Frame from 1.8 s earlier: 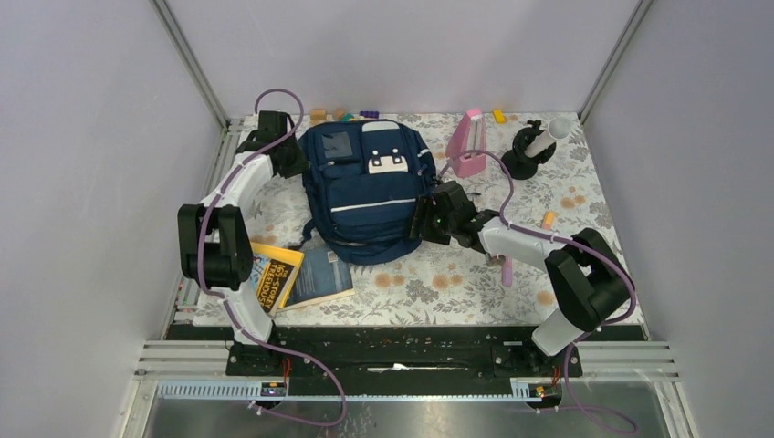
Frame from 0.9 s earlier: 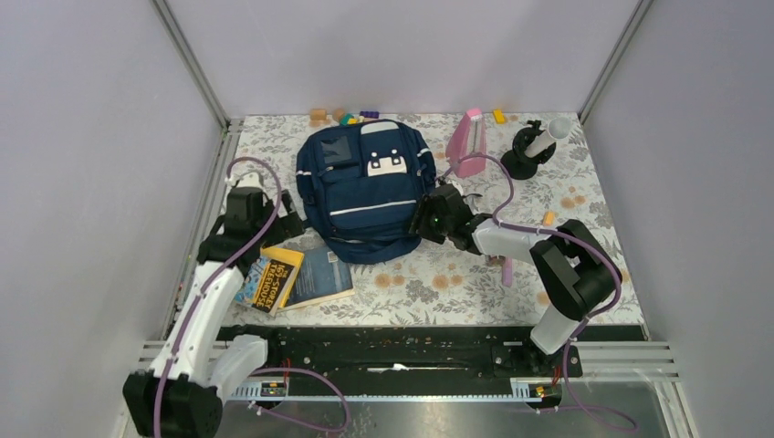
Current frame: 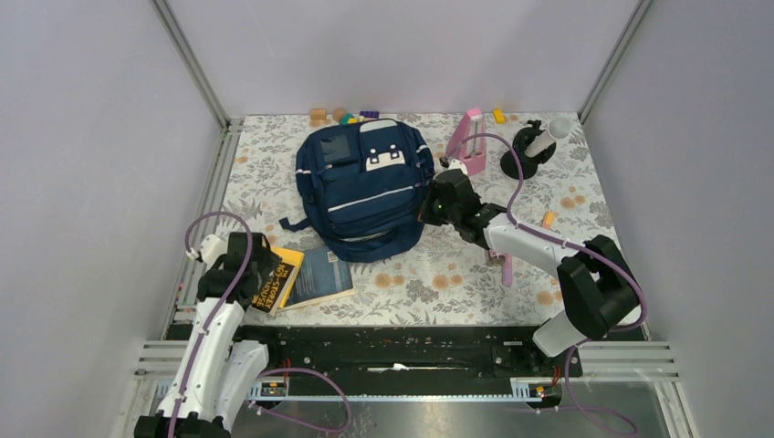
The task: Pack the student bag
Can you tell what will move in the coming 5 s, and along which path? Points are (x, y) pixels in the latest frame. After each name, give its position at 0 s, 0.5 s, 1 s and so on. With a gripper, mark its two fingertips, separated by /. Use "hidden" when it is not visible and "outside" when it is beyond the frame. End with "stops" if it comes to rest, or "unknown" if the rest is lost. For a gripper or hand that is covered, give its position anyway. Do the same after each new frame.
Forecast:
black illustrated Treehouse book: (259, 278) (259, 278) (259, 278) (258, 276) (259, 274) (261, 272) (264, 271) (269, 271) (278, 271) (294, 259) (373, 226)
yellow book: (269, 273) (269, 273) (268, 273) (268, 272) (267, 269) (267, 267) (267, 265) (268, 262) (270, 258) (273, 257) (281, 257)
robot's left gripper: (246, 295)/(269, 263) (241, 304)/(259, 270) (233, 307)/(246, 272) (239, 302)/(253, 270) (241, 300)/(253, 270) (242, 294)/(251, 271) (248, 293)/(257, 271) (253, 292)/(261, 271) (266, 287)/(274, 266) (253, 272)/(273, 243) (277, 227)/(312, 221)
robot's right gripper: (413, 210)/(413, 210) (392, 198)/(420, 197) (305, 240)/(322, 226) (272, 255)/(285, 247) (275, 270)/(289, 265) (280, 266)/(292, 268) (281, 268)/(292, 267) (281, 267)/(291, 265) (283, 276)/(290, 274) (296, 270)/(299, 268) (374, 230)/(378, 230)

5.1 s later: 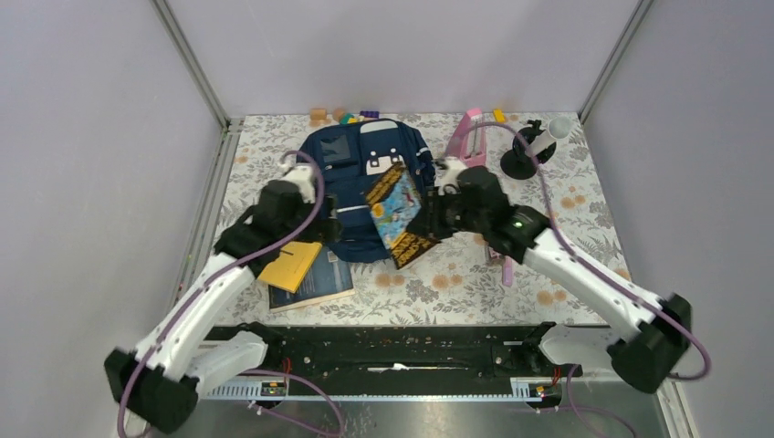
black illustrated Treehouse book: (403, 215) (482, 230) (493, 237) (490, 243) (485, 246) (472, 248) (443, 250) (404, 232) (380, 218) (370, 205) (375, 203)
robot's left gripper: (306, 223)/(341, 226) (377, 211)/(400, 234) (390, 220)/(401, 233) (391, 230)/(396, 236) (387, 228)/(393, 235) (392, 222)/(392, 222) (393, 190)/(393, 191) (388, 183)/(389, 183) stops
robot's right gripper: (407, 227)/(411, 227) (483, 243)/(488, 243) (493, 252)/(498, 253) (489, 258)/(494, 259) (485, 259)/(489, 260) (473, 261)/(478, 262) (442, 264)/(446, 265) (405, 240)/(408, 242) (382, 223)/(385, 225) (370, 203)/(373, 205) (370, 195)/(386, 203)

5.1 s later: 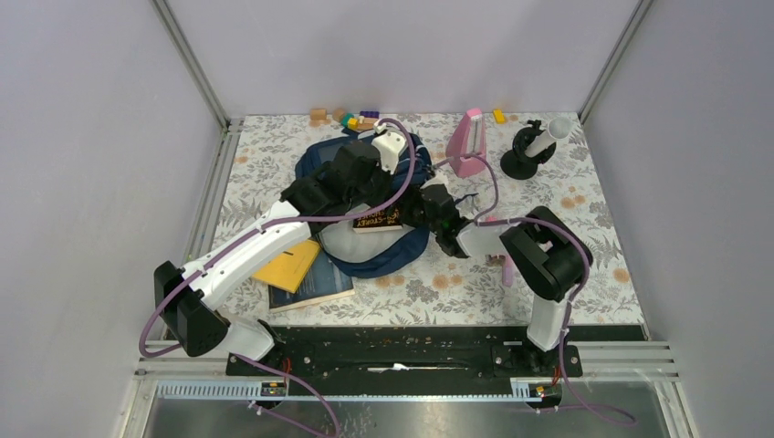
navy blue backpack: (365, 200) (372, 207) (374, 208) (374, 208) (374, 208) (374, 208) (380, 207) stops
black illustrated Treehouse book: (377, 203) (387, 209) (388, 211) (388, 212) (388, 213) (391, 214) (395, 215) stops
robot's left gripper: (388, 186)/(388, 186) (389, 187)/(390, 187) (389, 189)/(390, 189) (393, 200)/(393, 201) (391, 202)/(392, 203) (348, 195)/(381, 217) (297, 246)/(336, 247) (289, 272)/(312, 245) (279, 290)/(291, 257) (283, 300)/(289, 267) (291, 289)/(290, 261)
robot's right gripper: (377, 201)/(394, 209) (398, 207)/(420, 208) (421, 213)/(448, 196) (410, 208)/(429, 180) (407, 198)/(412, 189) (415, 201)/(415, 201) (428, 190)/(428, 190) stops

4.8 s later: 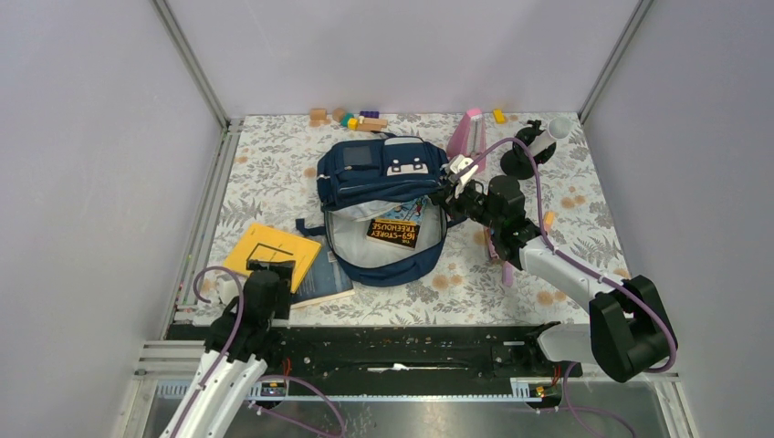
yellow book: (273, 256) (270, 251) (267, 246) (265, 239) (266, 234) (268, 231) (278, 234) (293, 240) (301, 250) stops
robot's left gripper: (288, 295)/(291, 263) (286, 287)/(287, 263) (282, 280)/(285, 263) (279, 260)/(283, 244) (277, 262)/(279, 254) (271, 258)/(272, 256) (268, 254)/(270, 252) (282, 258)/(284, 257) (298, 260)/(298, 259) (272, 268)/(295, 248) (266, 260)/(287, 237)

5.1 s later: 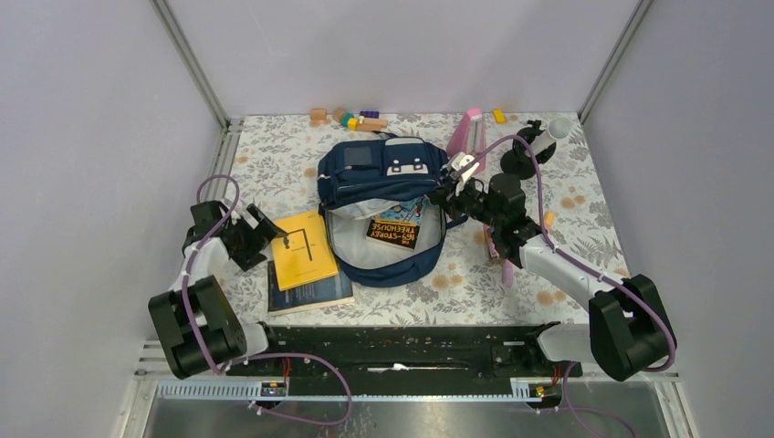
yellow book: (302, 250) (306, 248) (321, 243) (334, 240) (346, 238) (351, 237) (327, 239) (312, 246) (307, 255) (310, 256) (314, 255)
robot's left gripper: (266, 257)/(286, 234) (281, 252)/(299, 232) (299, 241)/(314, 224) (308, 237)/(321, 222) (322, 233)/(330, 222) (332, 231)/(333, 229) (308, 232)/(310, 230) (295, 238)/(297, 237) (297, 241)/(299, 241) (304, 239)/(311, 238) (310, 247)/(313, 246)

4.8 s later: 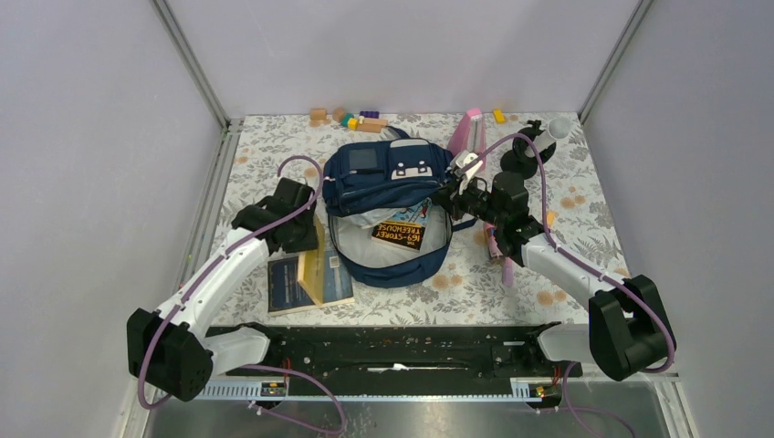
yellow book: (312, 258) (318, 251) (349, 268) (371, 271) (384, 261) (395, 248) (396, 232) (395, 226) (392, 230) stops
robot's left gripper: (307, 247)/(315, 246) (315, 247)/(319, 246) (349, 268)/(351, 266) (367, 267)/(369, 266) (382, 258)/(384, 256) (385, 239)/(387, 237) (385, 220)/(387, 218) (376, 216)/(386, 212) (346, 212)/(374, 207) (321, 244)/(350, 236) (307, 293)/(335, 276)
robot's right gripper: (430, 193)/(430, 193) (430, 187)/(430, 187) (434, 185)/(434, 185) (440, 178)/(440, 178) (442, 184)/(442, 184) (440, 187)/(440, 187) (437, 191)/(437, 191) (437, 194)/(437, 194) (437, 194)/(437, 194) (437, 199)/(437, 199) (435, 209)/(441, 205)

